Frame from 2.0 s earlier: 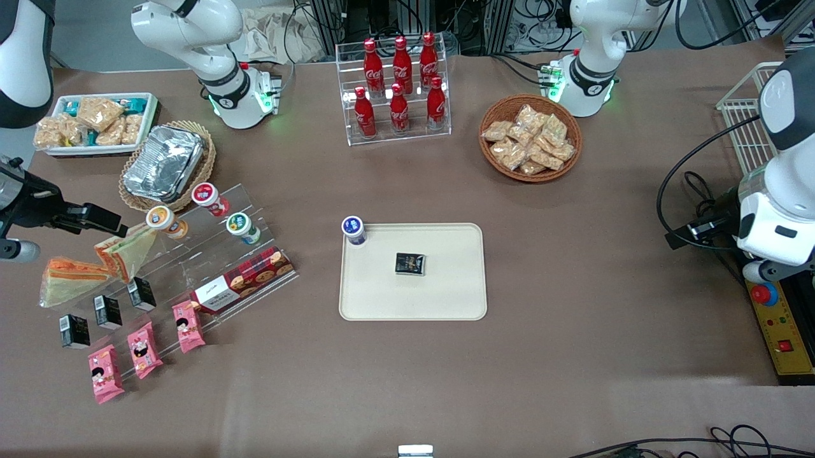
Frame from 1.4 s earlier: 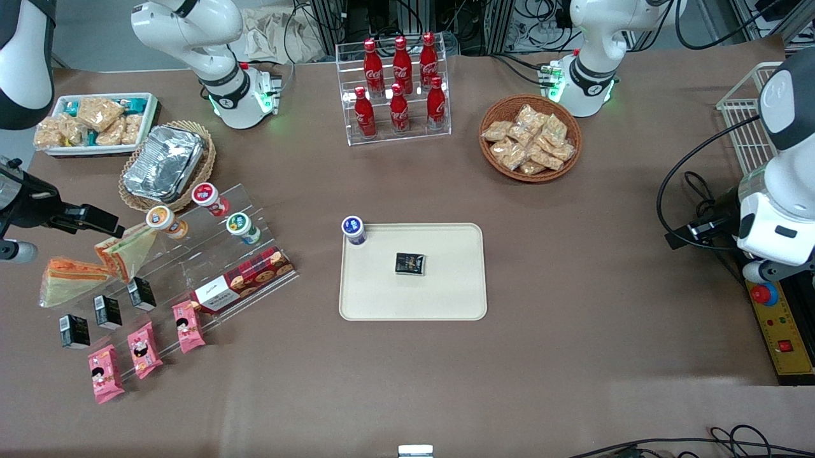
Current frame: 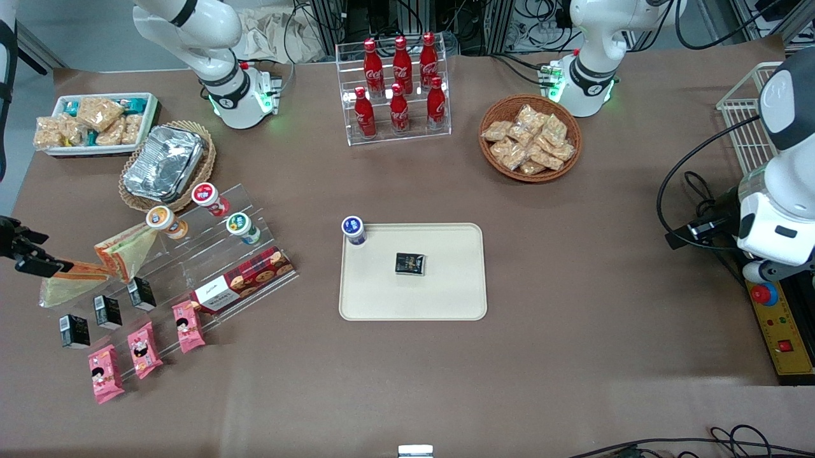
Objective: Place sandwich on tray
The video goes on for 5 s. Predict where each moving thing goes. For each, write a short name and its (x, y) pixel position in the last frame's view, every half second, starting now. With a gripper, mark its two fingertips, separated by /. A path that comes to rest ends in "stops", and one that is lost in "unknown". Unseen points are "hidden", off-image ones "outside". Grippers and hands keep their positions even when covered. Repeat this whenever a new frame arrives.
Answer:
wrapped triangular sandwich: (73, 279) (73, 279) (73, 279) (73, 279) (73, 279) (71, 280) (66, 286) (78, 297) (165, 302) (300, 290) (411, 272)
gripper: (47, 242)/(70, 268) (41, 250)/(59, 278) (49, 254)/(65, 282) (55, 261)/(66, 290) (59, 263)/(68, 293) (63, 270)/(70, 287) (51, 268)/(60, 282) (62, 282)/(81, 290) (142, 285)/(168, 282) (293, 266)/(315, 251) (391, 256)/(405, 238)

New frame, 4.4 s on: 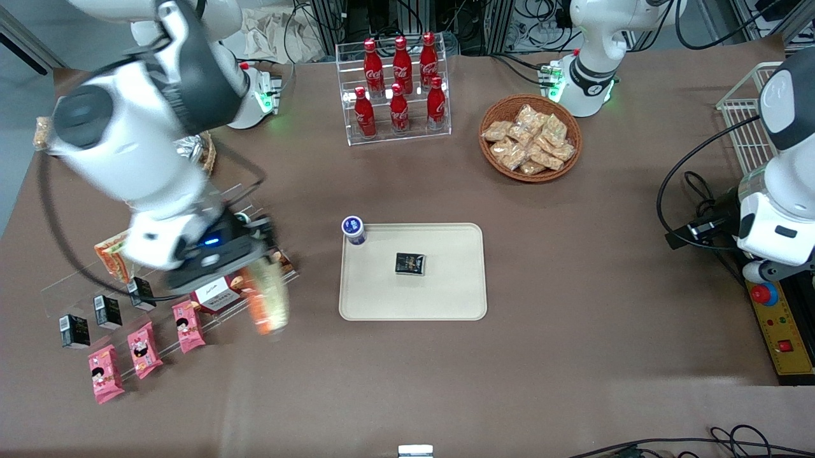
wrapped triangular sandwich: (266, 295) (377, 277) (415, 281) (413, 287) (411, 287) (410, 287) stops
gripper: (246, 273)/(271, 260) (378, 253)/(394, 237) (394, 275)/(406, 257) (394, 279)/(403, 261) (396, 276)/(405, 258) (390, 281)/(400, 264) (396, 288)/(405, 270) (397, 291)/(413, 265) (362, 307)/(387, 279) (285, 307)/(321, 280) (236, 305)/(276, 282)

